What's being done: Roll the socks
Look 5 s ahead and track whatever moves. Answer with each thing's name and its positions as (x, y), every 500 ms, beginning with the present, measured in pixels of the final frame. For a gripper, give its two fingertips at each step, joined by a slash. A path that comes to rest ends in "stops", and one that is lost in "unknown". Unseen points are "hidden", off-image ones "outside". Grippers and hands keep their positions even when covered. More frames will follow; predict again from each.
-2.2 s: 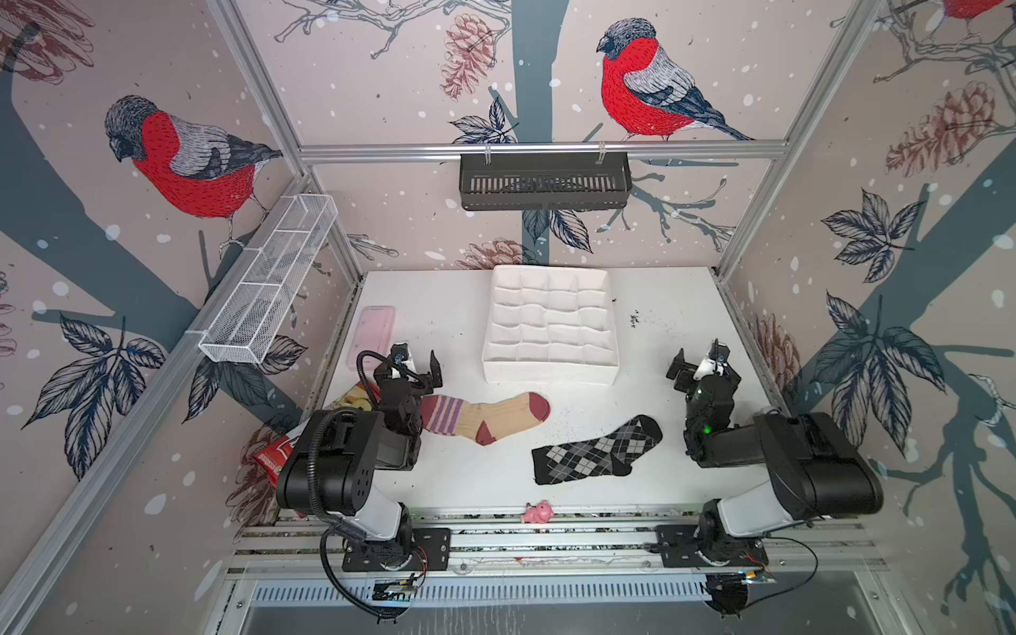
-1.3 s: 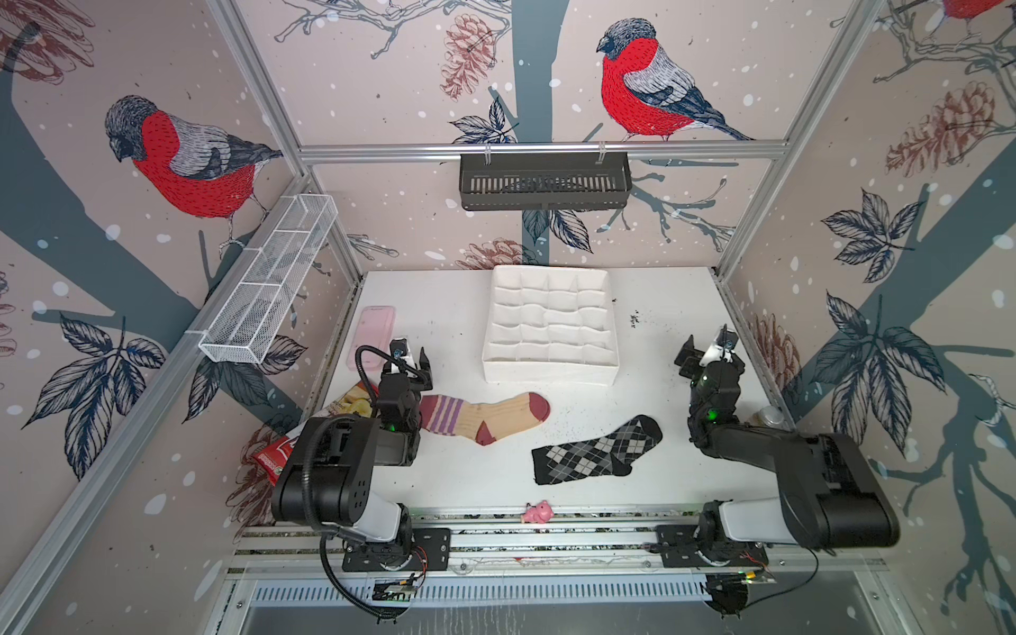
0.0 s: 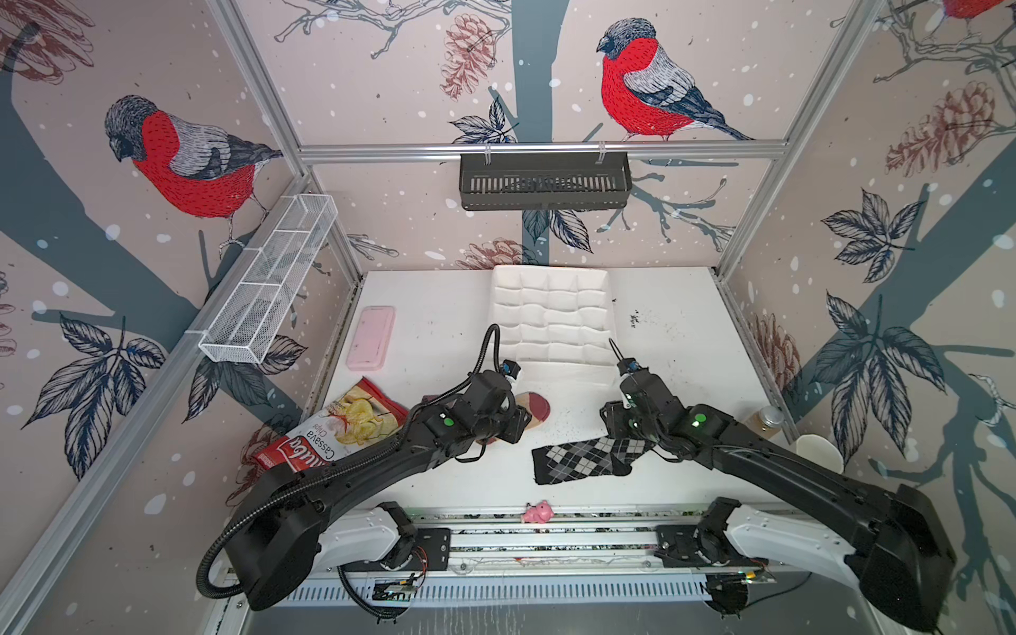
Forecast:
robot's left gripper: (516, 412)/(530, 417) (522, 455)/(536, 460) (531, 462)/(544, 466) (538, 466)/(542, 467) (545, 458)/(545, 458) (534, 457)/(548, 462) (541, 462)/(552, 466) (548, 464)/(548, 464) (546, 454)/(546, 454) (544, 449)/(544, 449) (557, 442)/(557, 442)
robot's right gripper: (599, 413)/(617, 411) (590, 440)/(604, 437) (588, 445)/(599, 443) (585, 450)/(594, 448) (586, 456)/(592, 455) (581, 459)/(590, 457) (581, 461)/(589, 460) (581, 462)/(588, 460) (581, 455)/(588, 454) stops

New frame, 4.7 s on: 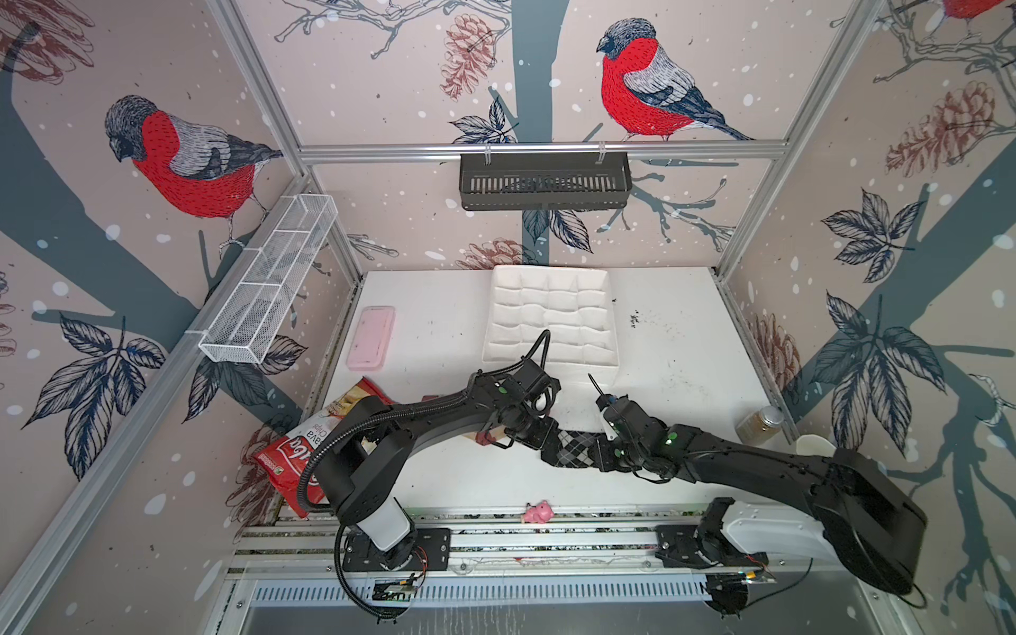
robot's left gripper: (550, 444)/(550, 444) (561, 442)/(561, 442) (576, 445)/(576, 445) (581, 445)/(581, 445) (583, 446)/(583, 446) (582, 447)/(582, 447) (586, 446)/(591, 448) (597, 432)/(599, 433) (538, 446)/(544, 448) (536, 446)/(544, 448) (544, 444)/(545, 444)
robot's right gripper: (587, 453)/(592, 453) (584, 452)/(589, 451) (582, 451)/(587, 450) (590, 444)/(594, 444) (605, 432)/(609, 432) (602, 440)/(605, 440) (598, 445)/(600, 445) (596, 443)/(599, 443) (586, 441)/(591, 441) (582, 447)/(587, 447) (580, 448)/(585, 447)

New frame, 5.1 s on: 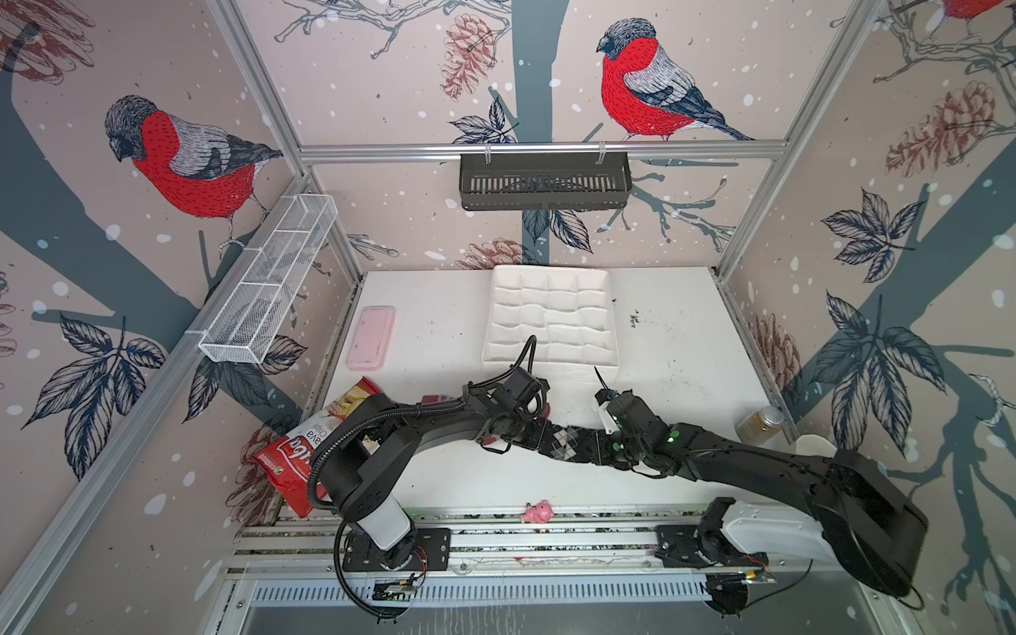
robot's left gripper: (547, 442)/(547, 442) (564, 436)/(565, 436) (584, 440)/(586, 440) (582, 449)/(586, 451) (583, 444)/(588, 446) (584, 445)/(589, 447) (584, 445)/(589, 448) (583, 445)/(588, 447) (570, 431)/(577, 433) stops

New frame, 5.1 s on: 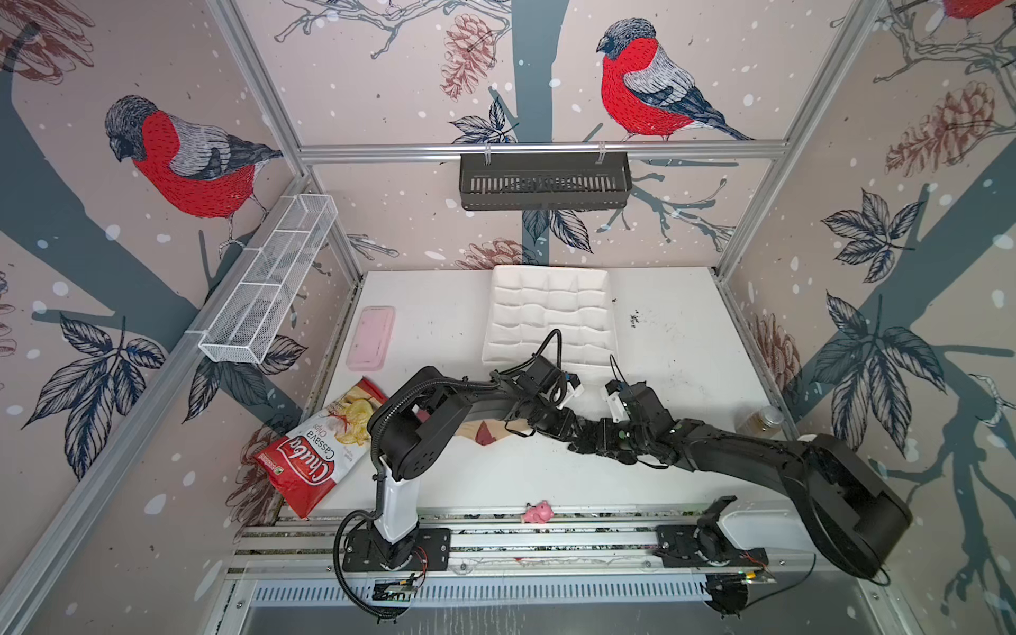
black argyle sock: (600, 438) (594, 437) (588, 435) (583, 433) stops
robot's left gripper: (575, 437)/(582, 439) (574, 440)/(575, 440) (560, 430)/(561, 430) stops
robot's right gripper: (587, 433)/(589, 433) (586, 428)/(592, 429) (598, 429)/(601, 429) (590, 437)/(592, 438) (593, 453)/(596, 453) (580, 424)/(584, 424) (565, 423)/(568, 423) (562, 421)/(563, 421) (572, 417)/(574, 417) (572, 429)/(574, 428) (567, 430)/(569, 430)

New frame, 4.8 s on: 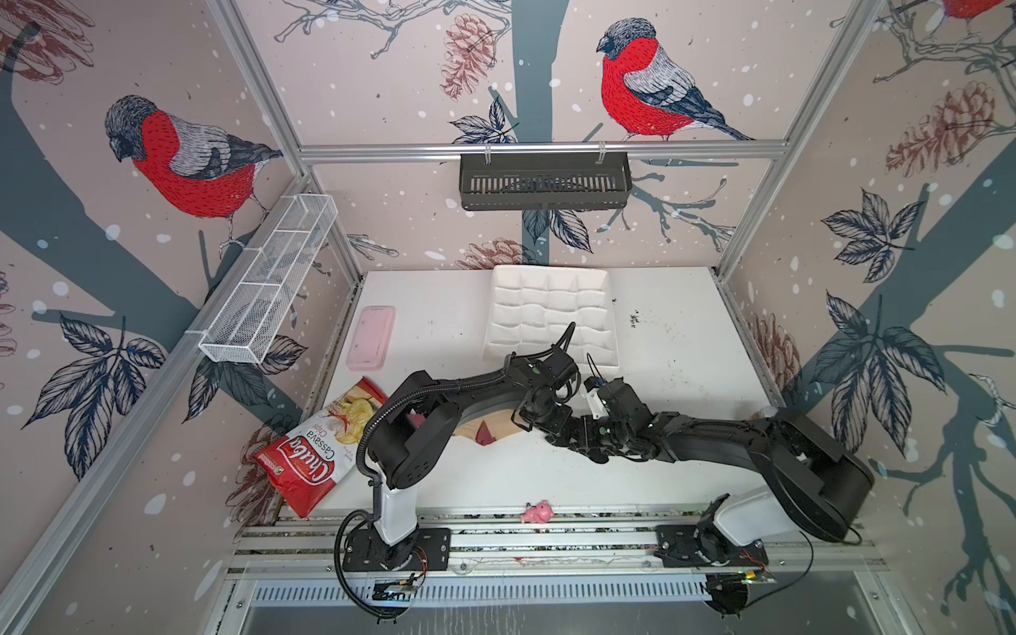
robot's left gripper: (555, 429)/(558, 430) (557, 428)/(562, 431) (563, 427)/(569, 429) (573, 435)/(576, 436) (576, 443)/(578, 444) (577, 437)/(579, 438) (577, 434)/(580, 435) (576, 432)/(580, 433) (576, 430)/(580, 432) (555, 422)/(565, 425) (560, 423)/(570, 426)
robot's right gripper: (569, 431)/(570, 431) (568, 429)/(569, 429) (568, 429)/(569, 429) (573, 430)/(575, 430) (575, 429)/(581, 430) (586, 424)/(593, 425) (583, 422)/(593, 423) (580, 419)/(586, 420) stops

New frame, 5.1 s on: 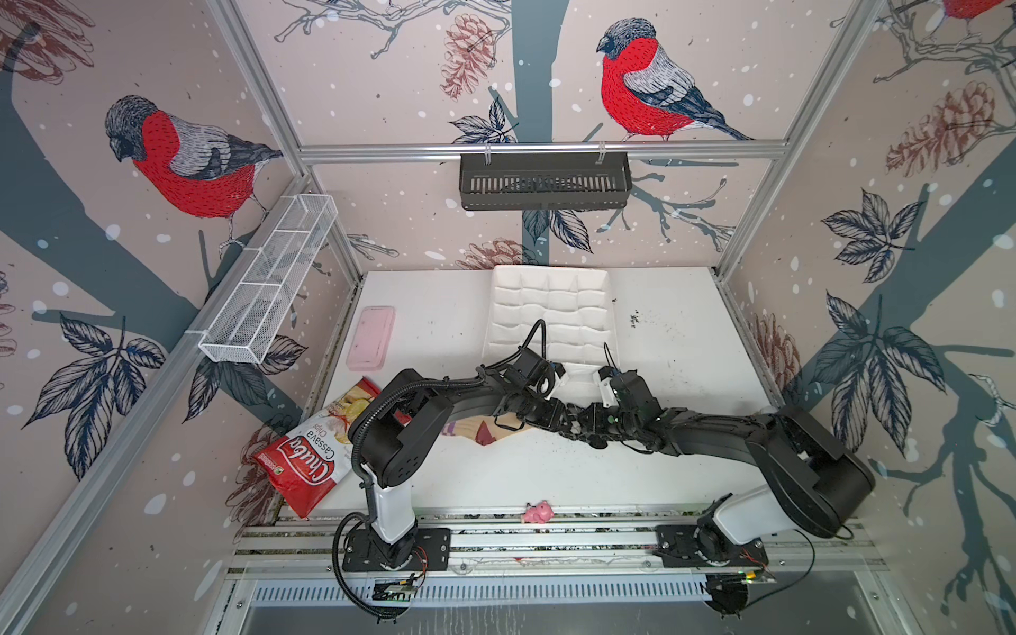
black argyle sock: (579, 422) (579, 422) (579, 428) (578, 430) (576, 432) (576, 437) (583, 440) (599, 444) (597, 447) (593, 446) (586, 440)
robot's left gripper: (560, 424)/(571, 427) (563, 429)/(571, 431) (565, 432)/(567, 433) (557, 432)/(560, 432) (554, 432)/(556, 433) (555, 430)/(558, 431) (563, 429)/(565, 430) (565, 435)/(567, 437) (574, 440)/(576, 442) (576, 443)/(579, 446) (570, 437)/(578, 442)
robot's right gripper: (578, 416)/(580, 416) (577, 417)/(578, 418) (578, 422)/(580, 422) (587, 417)/(594, 418) (588, 429)/(592, 429) stops

